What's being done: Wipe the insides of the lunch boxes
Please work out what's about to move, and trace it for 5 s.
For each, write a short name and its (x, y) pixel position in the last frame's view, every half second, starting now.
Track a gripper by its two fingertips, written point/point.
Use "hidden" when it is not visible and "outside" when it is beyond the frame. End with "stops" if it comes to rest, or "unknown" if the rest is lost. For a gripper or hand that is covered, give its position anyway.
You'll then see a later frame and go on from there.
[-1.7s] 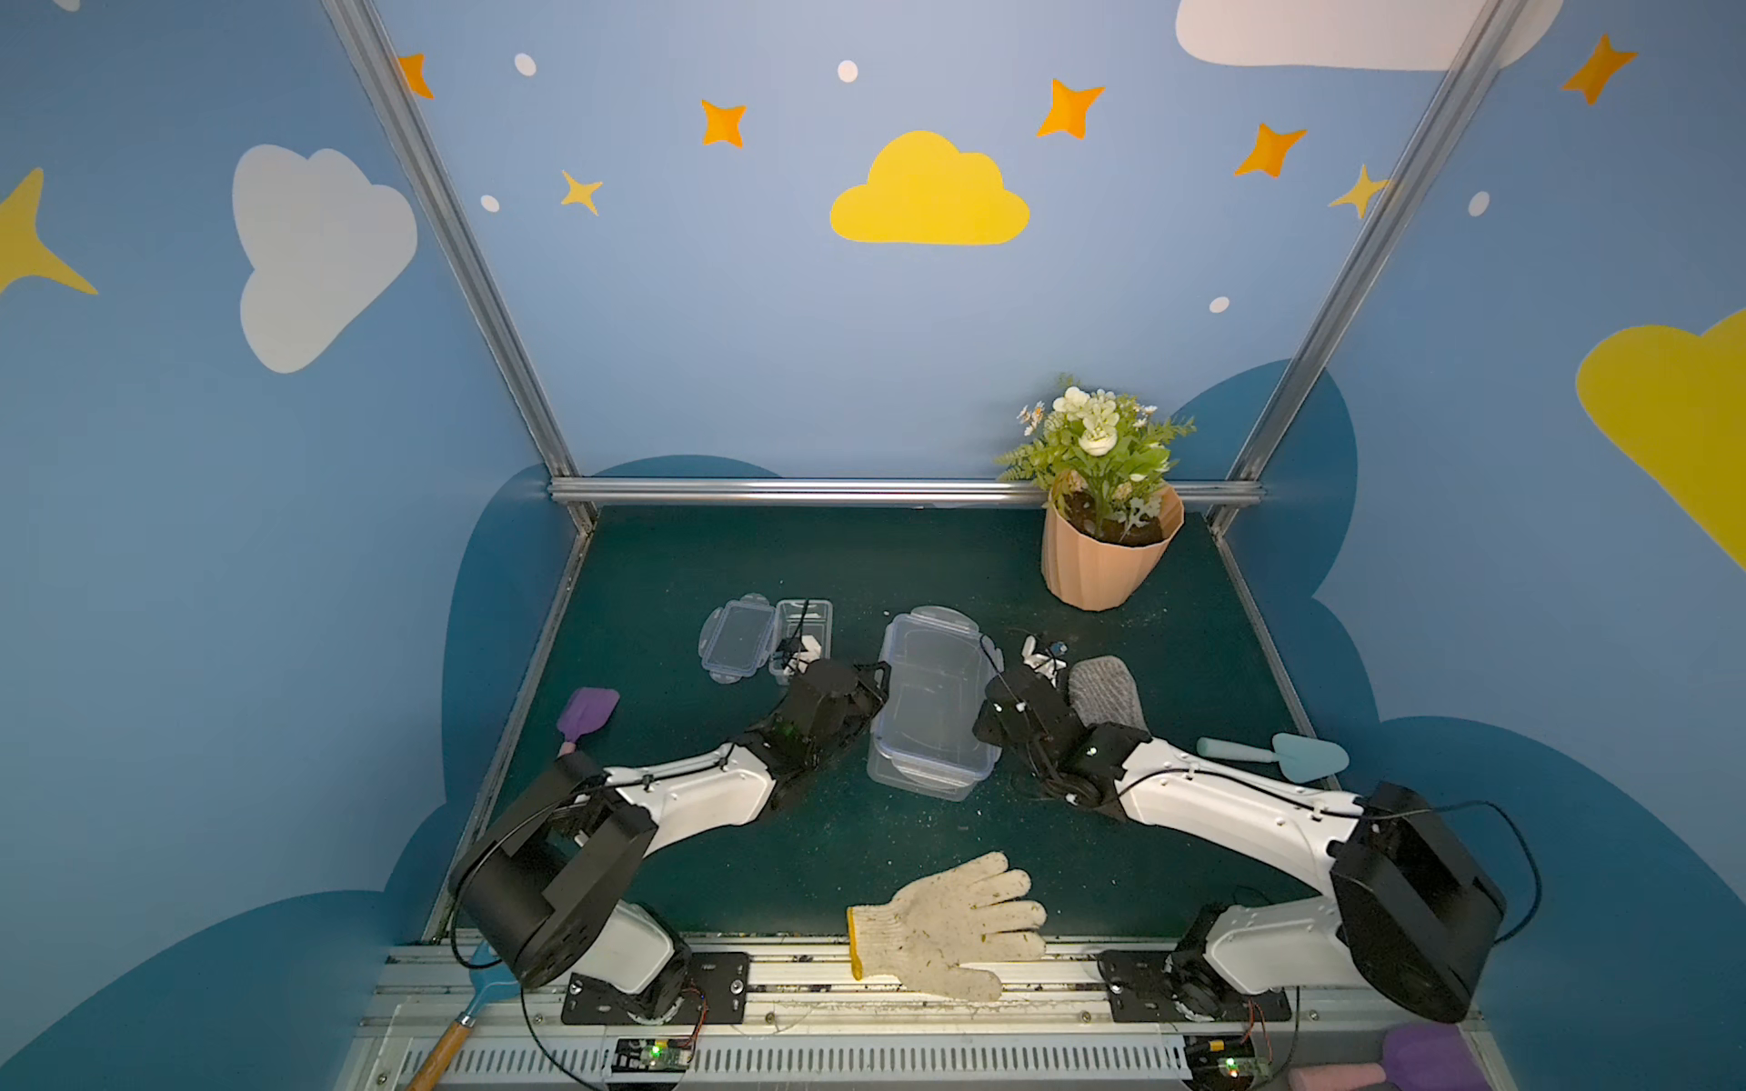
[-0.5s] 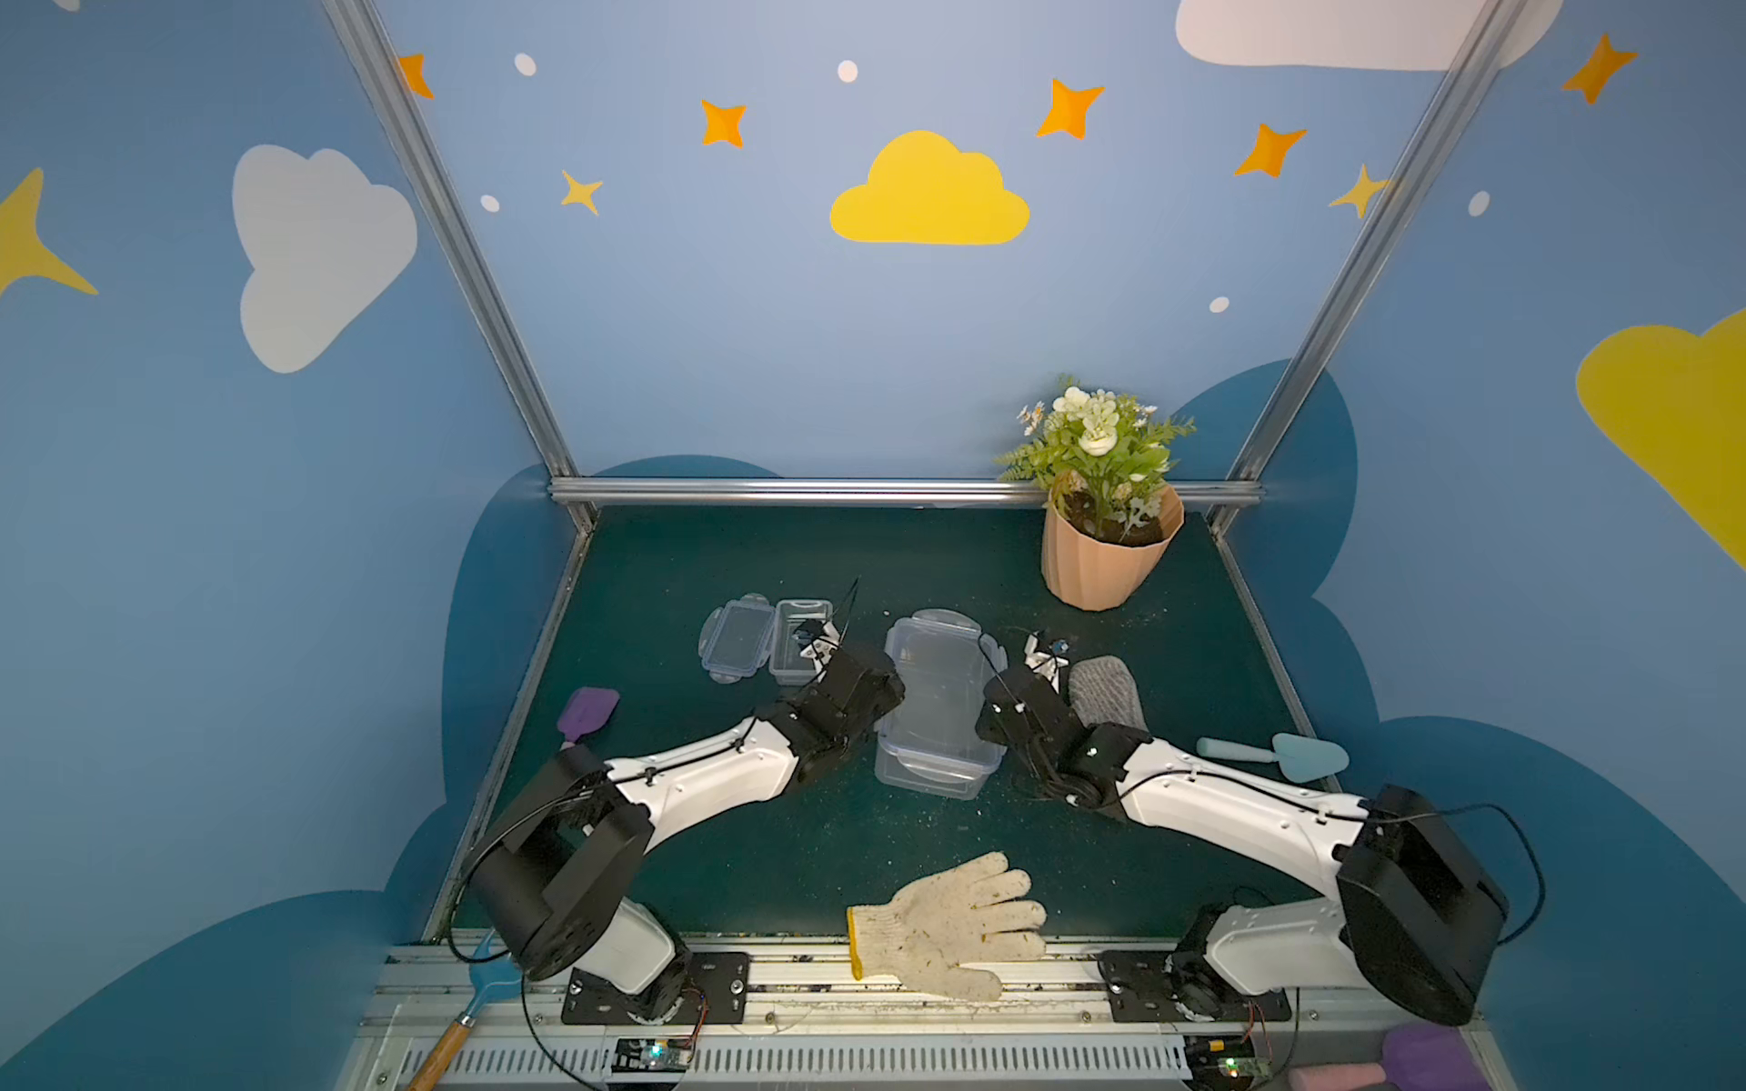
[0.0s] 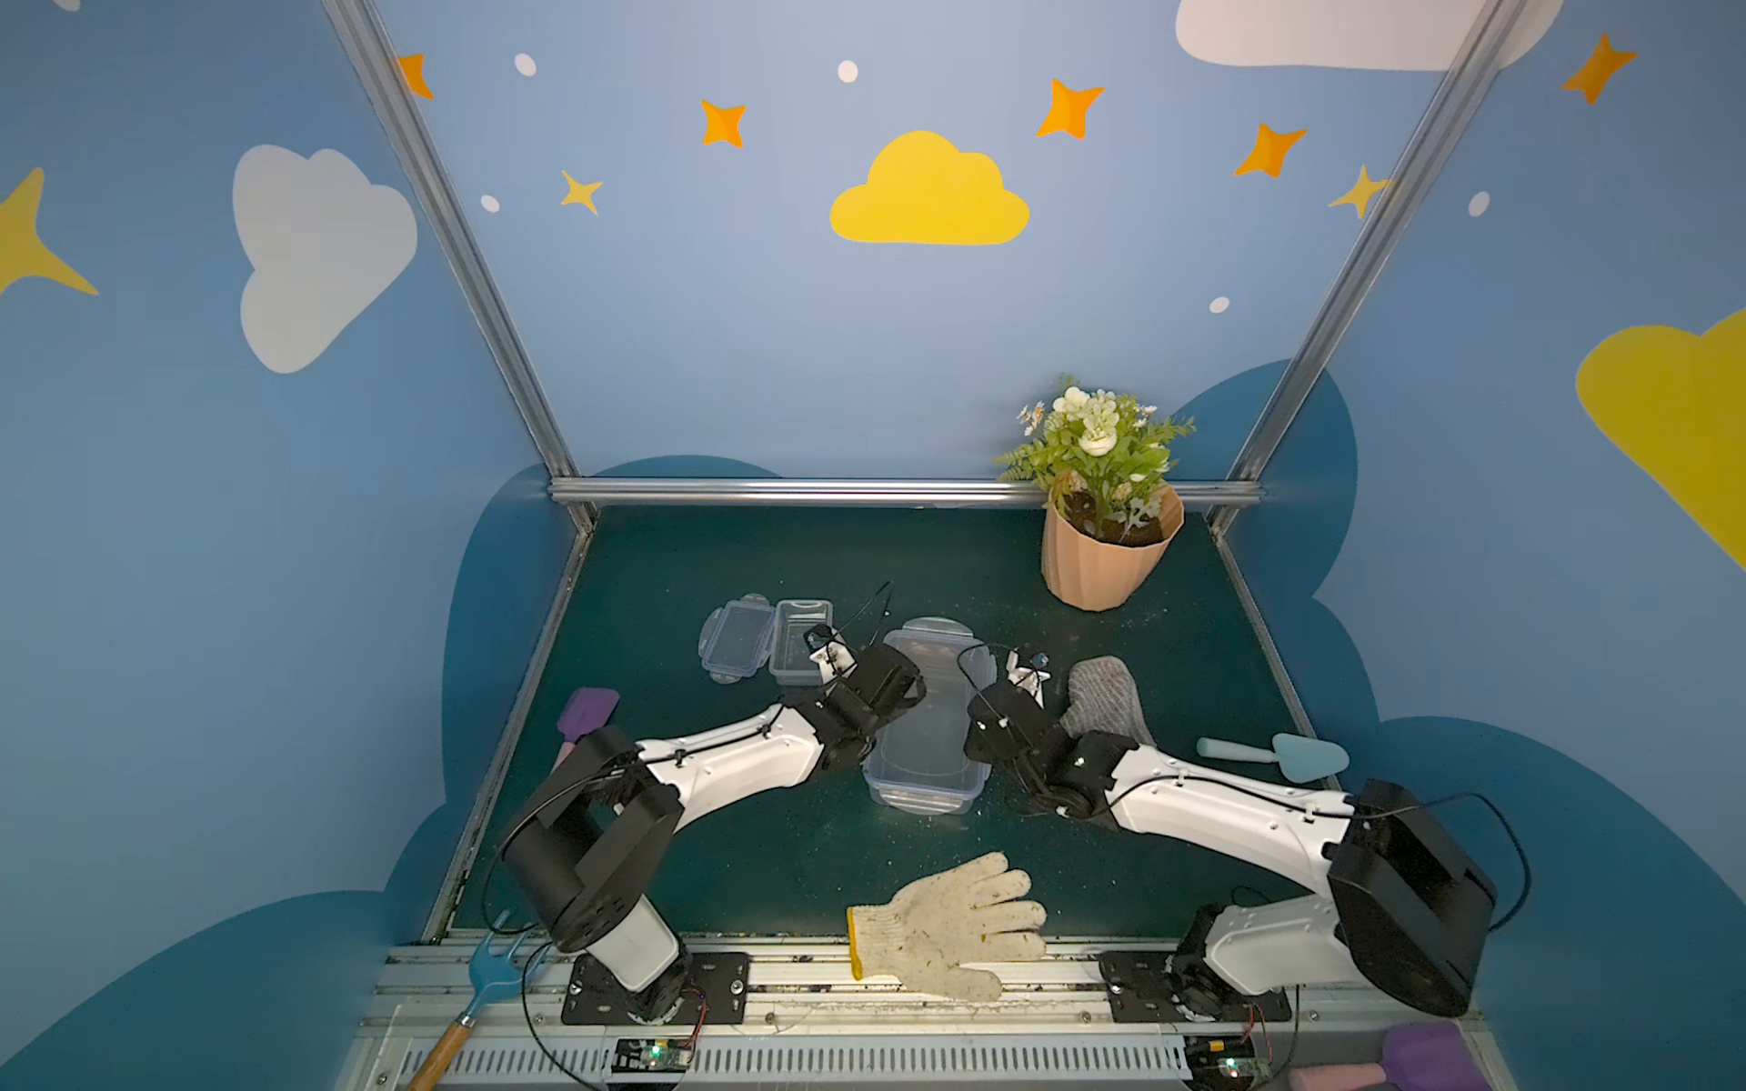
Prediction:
robot's left gripper: (864, 699)/(878, 692) (827, 736)/(870, 708) (846, 738)/(865, 699) (856, 711)/(860, 687) (863, 702)/(865, 684) (895, 683)/(901, 661) (911, 688)/(922, 667) (904, 702)/(915, 684) (880, 745)/(892, 728) (883, 718)/(891, 701) (887, 713)/(893, 697)
robot's right gripper: (984, 718)/(986, 718) (972, 721)/(973, 721) (960, 721)/(962, 722) (970, 714)/(972, 715) (977, 715)/(979, 716) (980, 733)/(982, 733) (996, 751)/(998, 751) (1004, 749)/(1006, 749) (997, 734)/(998, 734) stops

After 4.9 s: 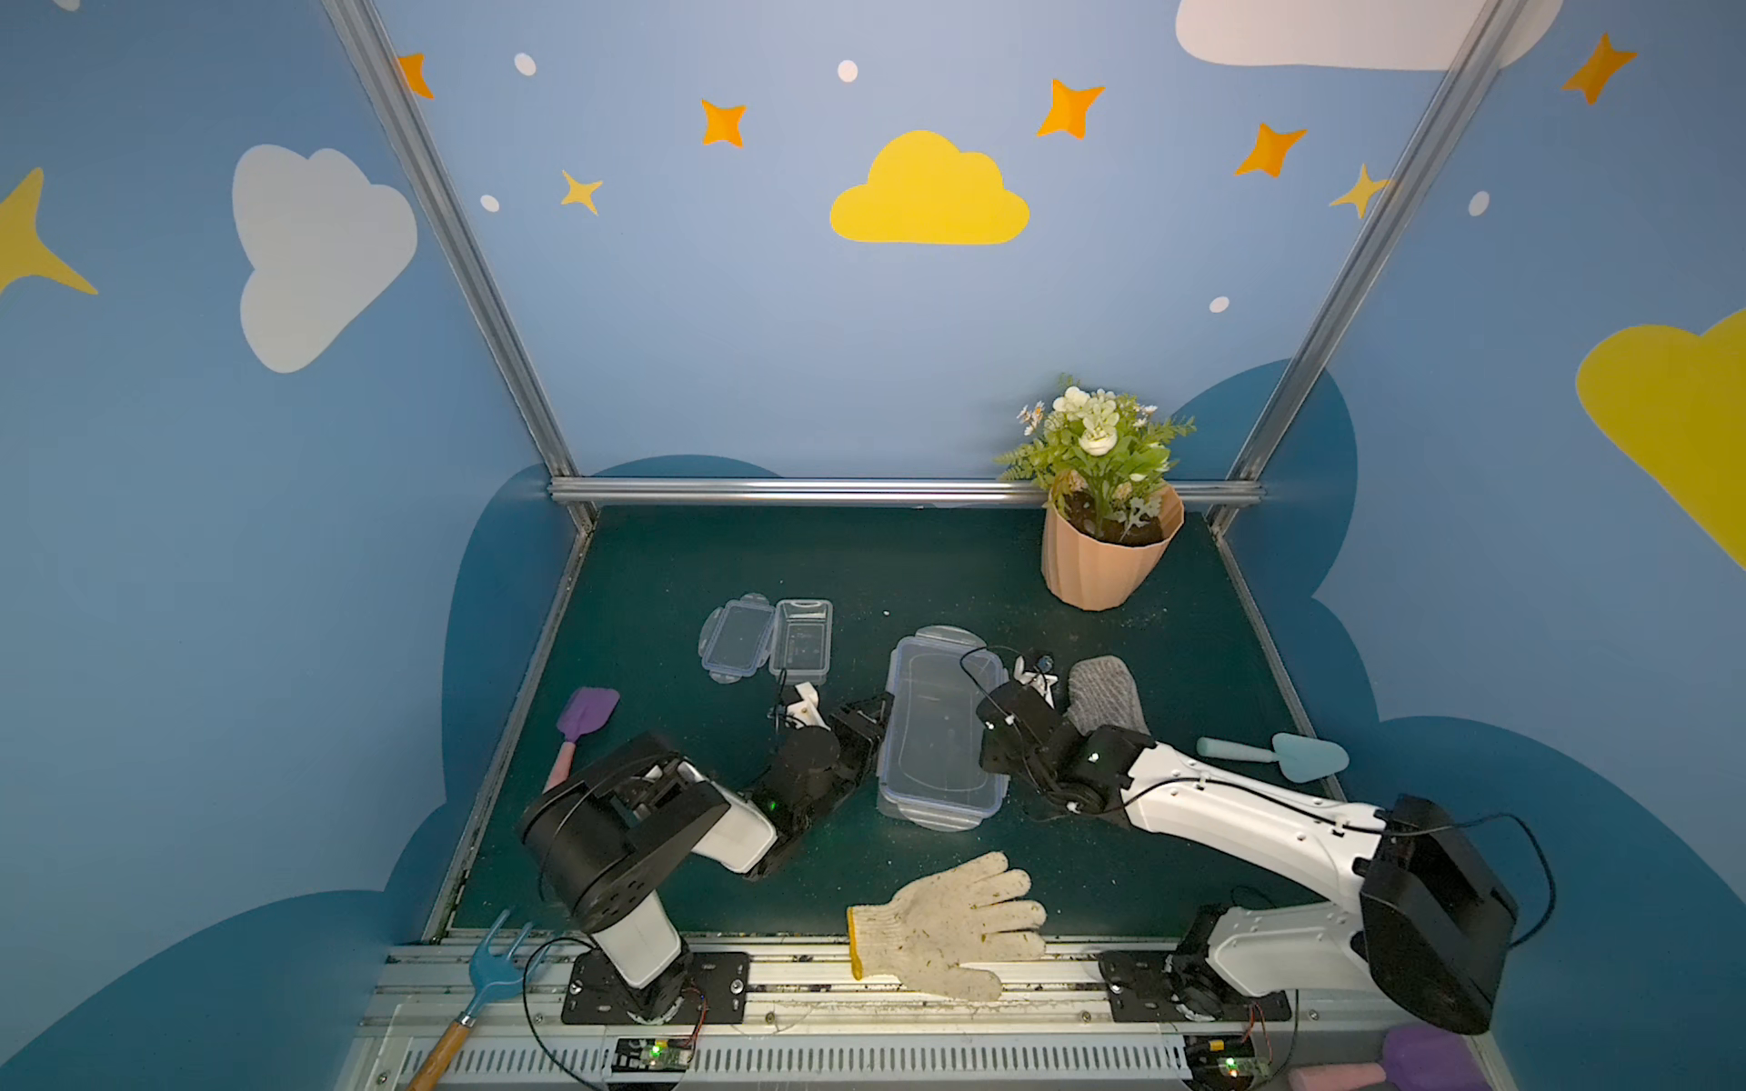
large clear lid with blue rim: (944, 726) (949, 723) (947, 723) (951, 720) (946, 722) (948, 721) (953, 722) (958, 723) (948, 729) (955, 721) (940, 657)
robot's left gripper: (887, 713)/(892, 697) (893, 707)/(897, 694) (890, 715)/(897, 699) (894, 709)/(899, 697) (888, 717)/(897, 699) (890, 718)/(897, 704) (895, 715)/(902, 704) (900, 714)/(907, 706) (884, 728)/(886, 727) (897, 706)/(898, 706) (930, 615)/(931, 614)
robot's right gripper: (999, 731)/(1001, 731) (1005, 733)/(1007, 733) (1003, 732)/(1005, 732) (1006, 733)/(1008, 734) (1001, 732)/(1003, 732) (1002, 731)/(1004, 731) (1006, 732)/(1008, 733) (1010, 736)/(1012, 736) (999, 732)/(1000, 732) (956, 709)/(1017, 706) (1017, 657)/(1083, 658)

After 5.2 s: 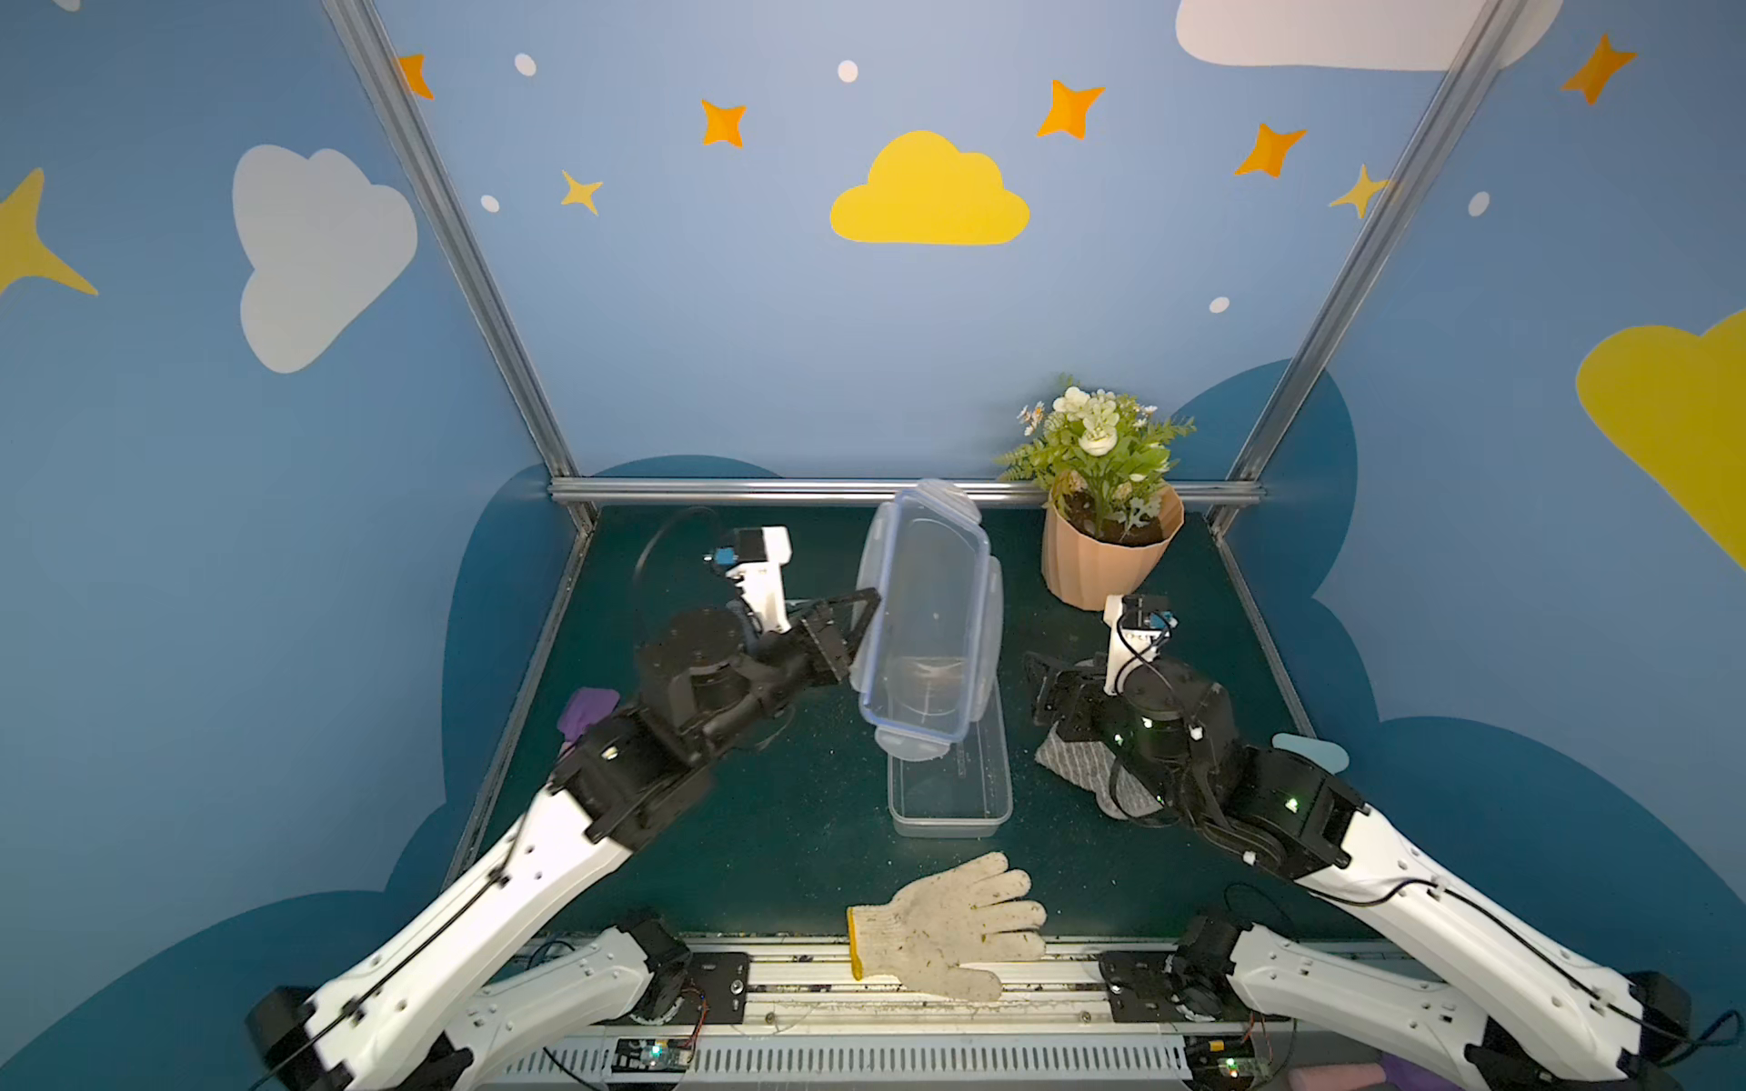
large clear lunch box: (947, 745) (947, 745) (947, 745) (947, 745) (947, 745) (947, 744) (951, 740) (955, 739) (947, 713) (930, 681) (938, 678)
large clear lid with blue rim: (925, 619) (754, 759) (739, 787) (739, 810) stops
grey striped cloth: (1105, 739) (1105, 739) (1105, 739) (1105, 739) (1105, 739) (1092, 731) (984, 683) (936, 689) (934, 695) (935, 710) (936, 687)
robot's left gripper: (870, 592)/(872, 592) (732, 724)/(733, 724) (780, 754)/(787, 756) (775, 739)/(844, 751) (791, 715)/(857, 697) (859, 724)/(911, 709) (896, 730)/(908, 728) (895, 726)/(897, 725) (882, 705)/(884, 704) (860, 658)/(863, 657) (887, 700)/(889, 700)
robot's right gripper: (1030, 655)/(1095, 657) (1024, 669)/(1089, 670) (1030, 673)/(1094, 676) (1043, 676)/(1110, 685) (1070, 730)/(1134, 752) (1094, 742)/(1096, 743) (987, 660)/(989, 660) (932, 714)/(934, 714) (891, 689)/(893, 689) (910, 730)/(912, 730) (931, 687)/(932, 687)

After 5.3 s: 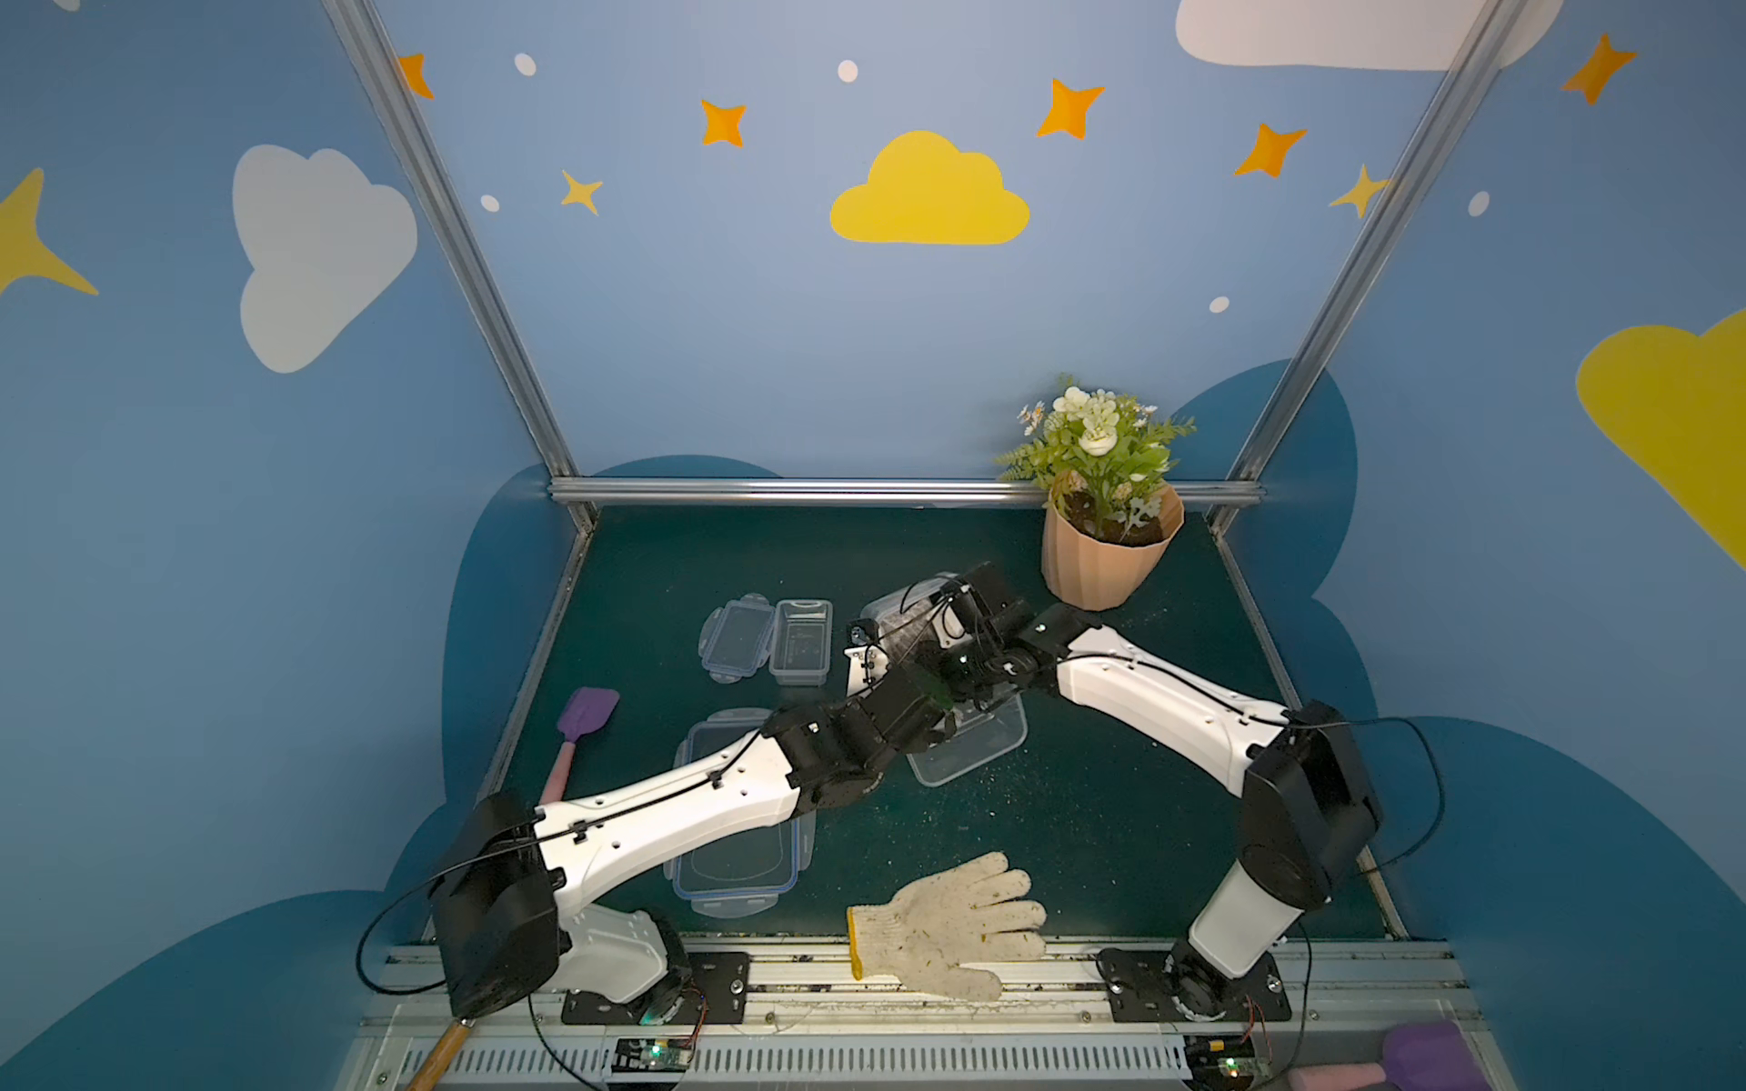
large clear lunch box: (944, 679) (940, 651) (960, 638) (984, 647) (976, 666) (966, 663) (985, 657) (938, 699) (925, 715) stops
grey striped cloth: (936, 671) (935, 687) (958, 672) (980, 655) (969, 674) (961, 662) (973, 630) (1057, 627) (1101, 701) (1117, 756) (1116, 756)
robot's left gripper: (894, 699)/(897, 699) (871, 654)/(873, 653) (903, 658)/(905, 657) (955, 695)/(958, 695) (922, 685)/(924, 684) (908, 695)/(910, 694) (926, 672)/(928, 671) (870, 714)/(873, 713) (828, 700)/(890, 691) (723, 615)/(797, 602) (608, 702)/(677, 674)
robot's right gripper: (906, 688)/(908, 688) (902, 741)/(904, 741) (989, 699)/(991, 699) (976, 647)/(978, 647) (942, 688)/(945, 688) (992, 702)/(994, 702) (965, 656)/(966, 656) (1061, 627)/(1062, 627) (1083, 669)/(1130, 693) (1104, 668)/(1155, 687) (1095, 678)/(1150, 678)

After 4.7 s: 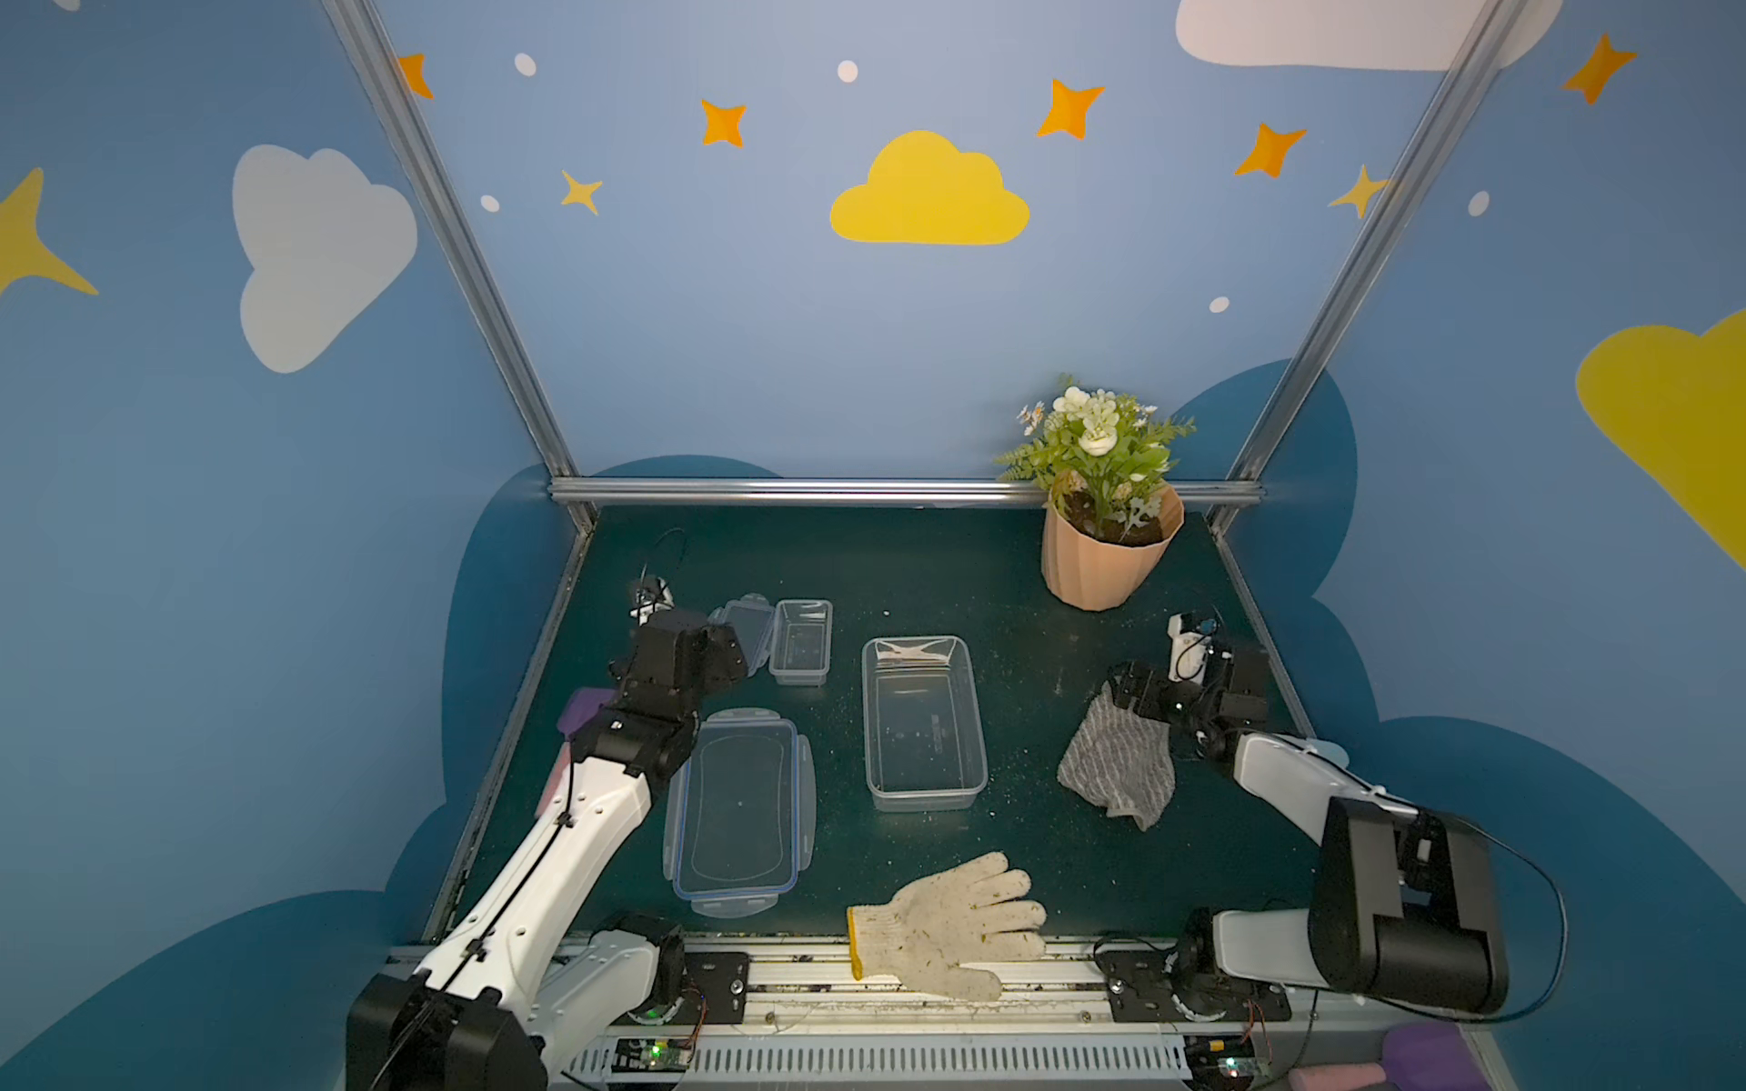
robot's left gripper: (645, 653)/(719, 631) (618, 697)/(685, 673) (652, 667)/(715, 652) stops

